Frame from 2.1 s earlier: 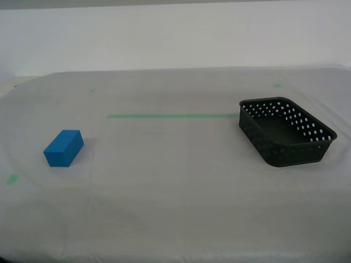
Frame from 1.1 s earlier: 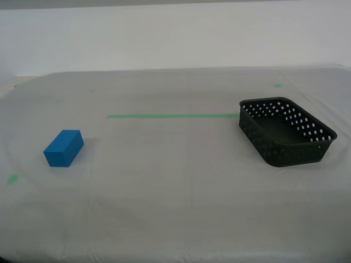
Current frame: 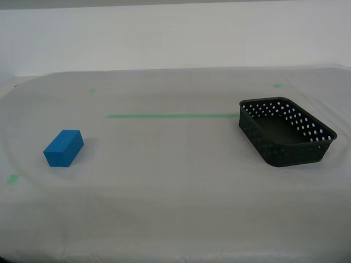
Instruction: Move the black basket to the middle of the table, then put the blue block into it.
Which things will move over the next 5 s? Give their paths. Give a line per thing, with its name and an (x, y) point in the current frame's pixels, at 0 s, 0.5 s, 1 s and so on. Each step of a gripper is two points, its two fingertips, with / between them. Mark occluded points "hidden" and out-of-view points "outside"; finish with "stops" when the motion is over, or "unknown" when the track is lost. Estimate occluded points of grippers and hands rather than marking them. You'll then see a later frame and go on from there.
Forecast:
robot's right gripper: outside outside outside outside outside outside outside (346, 61)/(346, 61) (342, 58)/(342, 58) (332, 54)/(332, 54) (325, 53)/(331, 52)

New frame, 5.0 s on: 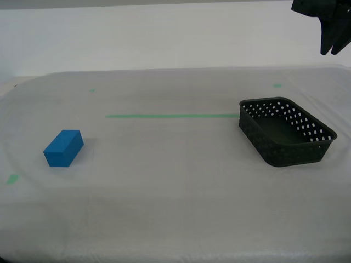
robot's right gripper: (324, 53)/(332, 52) (309, 55)/(346, 52) (302, 70)/(337, 67) (297, 82)/(332, 79) (293, 103)/(326, 97) (288, 117)/(320, 112) (286, 124)/(317, 119) (287, 129)/(318, 124) (289, 130)/(318, 125) (297, 129)/(306, 128) (301, 128)/(302, 128)

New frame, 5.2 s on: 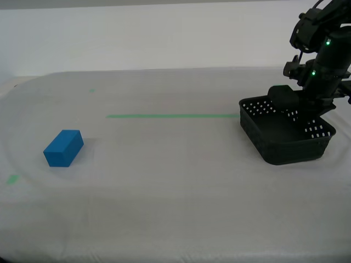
black perforated basket: (285, 129) (290, 102) (294, 76) (298, 51) (285, 24) (263, 4) (243, 1) (224, 12) (209, 37) (197, 64) (194, 77)
robot's right gripper: (301, 124)/(301, 124) (300, 102)/(300, 102) (309, 74)/(310, 74) (321, 53)/(321, 53) (311, 26)/(312, 26) outside outside (248, 12)/(248, 12) (225, 35)/(226, 35) (219, 69)/(219, 69) (211, 77)/(211, 77)

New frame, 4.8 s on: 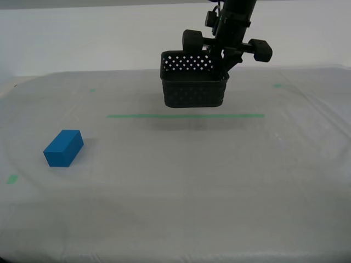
black perforated basket: (194, 78) (194, 76) (194, 84) (194, 95) (194, 106) stops
robot's right gripper: (214, 79)/(215, 79) (215, 76)/(215, 76) (215, 94)/(215, 94) (213, 102)/(213, 102) (214, 105)/(214, 105) (212, 105)/(216, 105) (203, 104)/(225, 105) (201, 103)/(227, 103) (200, 73)/(230, 74) (214, 47)/(246, 45) (260, 14)/(297, 12)

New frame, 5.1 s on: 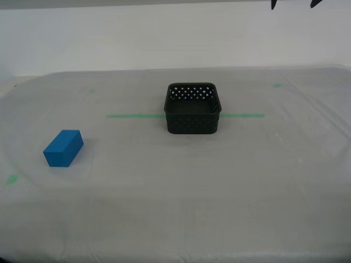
robot's left gripper: outside outside outside outside outside outside outside outside (25, 3)/(25, 3) (24, 31)/(24, 31) (10, 42)/(10, 42)
robot's right gripper: (272, 7)/(309, 4) (302, 9)/(342, 2) (289, 55)/(324, 53) (288, 60)/(322, 57) stops

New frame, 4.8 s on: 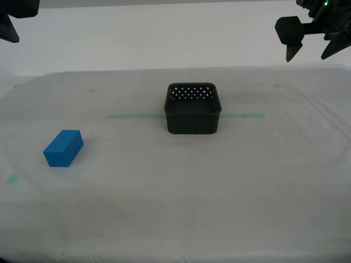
robot's left gripper: (16, 41)/(16, 41) (1, 46)/(1, 46) outside/(6, 48) outside/(6, 62) outside/(15, 67) outside/(19, 79) (5, 102)/(43, 98) (26, 112)/(59, 111) (48, 130)/(77, 131) (57, 141)/(86, 142) (53, 153)/(82, 154)

